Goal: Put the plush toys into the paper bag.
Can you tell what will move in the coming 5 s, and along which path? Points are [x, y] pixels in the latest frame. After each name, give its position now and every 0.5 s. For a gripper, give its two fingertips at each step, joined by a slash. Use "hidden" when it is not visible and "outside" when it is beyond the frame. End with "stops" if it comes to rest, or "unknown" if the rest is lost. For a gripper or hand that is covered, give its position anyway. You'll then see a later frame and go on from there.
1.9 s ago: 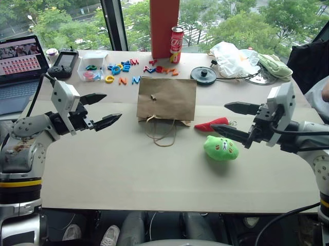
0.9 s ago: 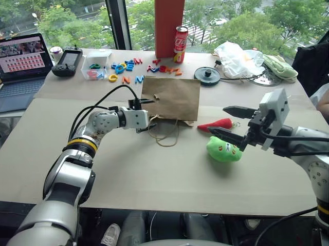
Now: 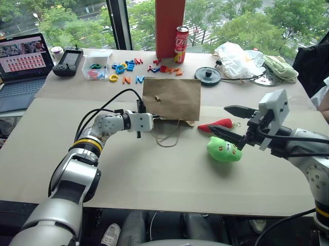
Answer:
brown paper bag: [169, 101] [168, 109] [166, 113] [167, 113] [167, 112] [168, 110] [167, 108] [167, 107] stops
red chili pepper plush: [214, 125] [214, 125] [214, 125] [214, 125] [214, 125] [214, 125] [214, 125] [214, 125] [212, 123] [209, 120] [207, 117]
left gripper: [160, 116]/[160, 117] [157, 112]/[157, 114] [156, 112]/[156, 114] [157, 105]/[157, 108] [158, 99]/[159, 101] [159, 94]/[159, 96] [157, 97]/[158, 99] stops
right gripper: [224, 108]/[207, 126] [213, 119]/[197, 137] [187, 127]/[175, 136] [181, 131]/[172, 139] [175, 134]/[169, 142] [171, 131]/[168, 139] [207, 121]/[202, 128] [217, 120]/[211, 127] [212, 122]/[209, 129] [213, 119]/[210, 126] [213, 117]/[211, 122]

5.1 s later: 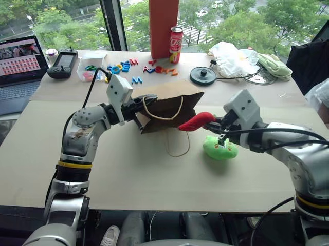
red chili pepper plush: [199, 121] [176, 112] hidden hidden [178, 110] [178, 110] [178, 110] [178, 110] hidden hidden [181, 111]
green plush toy: [222, 149] [222, 149] [222, 149] [222, 149] [221, 149] [218, 150] [213, 143] [190, 132] [169, 114] [163, 111] [166, 110]
right gripper: [205, 120]/[203, 126] [182, 109]/[181, 114] [185, 99]/[180, 105] [213, 115]/[202, 124] [234, 141]/[224, 153] [225, 144]/[219, 151] [221, 140]/[216, 146] [199, 130]/[194, 134] [174, 106]/[171, 112] [166, 104]/[162, 110] [178, 108]/[168, 121]

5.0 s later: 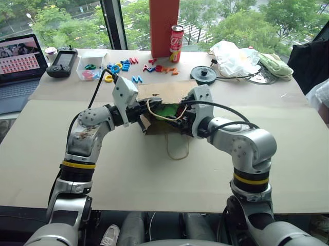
brown paper bag: [171, 107] [171, 107] [171, 107] [169, 100] [162, 107] [164, 107] [164, 109] [164, 109] [163, 109] [161, 107] [165, 102]
red chili pepper plush: [181, 111] [184, 113] [184, 113] [185, 107] [172, 99] hidden [174, 100] [174, 100] [172, 98] hidden hidden
green plush toy: [166, 110] [165, 110] [165, 110] [169, 104] [158, 114] [160, 115] [161, 116] [161, 116] [158, 116] hidden hidden
left gripper: [161, 100]/[162, 103] [162, 100]/[162, 103] [161, 100]/[162, 103] [157, 90]/[158, 92] [152, 92]/[154, 94] [154, 94]/[158, 97] [142, 89]/[154, 96] [131, 113]/[143, 121] [140, 120]/[150, 132] [149, 122]/[159, 137] [147, 109]/[162, 124]
right gripper: [178, 108]/[168, 121] [167, 136]/[156, 152] [163, 145]/[161, 147] [180, 127]/[178, 128] [184, 107]/[182, 109] [185, 101]/[179, 106] [195, 88]/[177, 102] [190, 113]/[182, 121] [172, 116]/[169, 119] [158, 114]/[156, 116] [155, 114]/[153, 116]

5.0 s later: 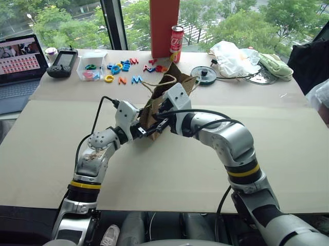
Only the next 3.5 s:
brown paper bag: [165, 102] [164, 103] [162, 99] [157, 119] [167, 140] [171, 144] stops
left gripper: [147, 109]/[162, 124] [150, 115]/[153, 116] [147, 110]/[150, 112] [136, 124]/[138, 126] [145, 141]/[147, 143] [143, 136]/[144, 144] [134, 120]/[134, 137] [122, 97]/[122, 120]
right gripper: [155, 114]/[153, 116] [157, 115]/[155, 117] [179, 107]/[177, 108] [215, 109]/[214, 111] [218, 116]/[217, 117] [221, 117]/[220, 119] [222, 118]/[221, 120] [223, 119]/[222, 120]

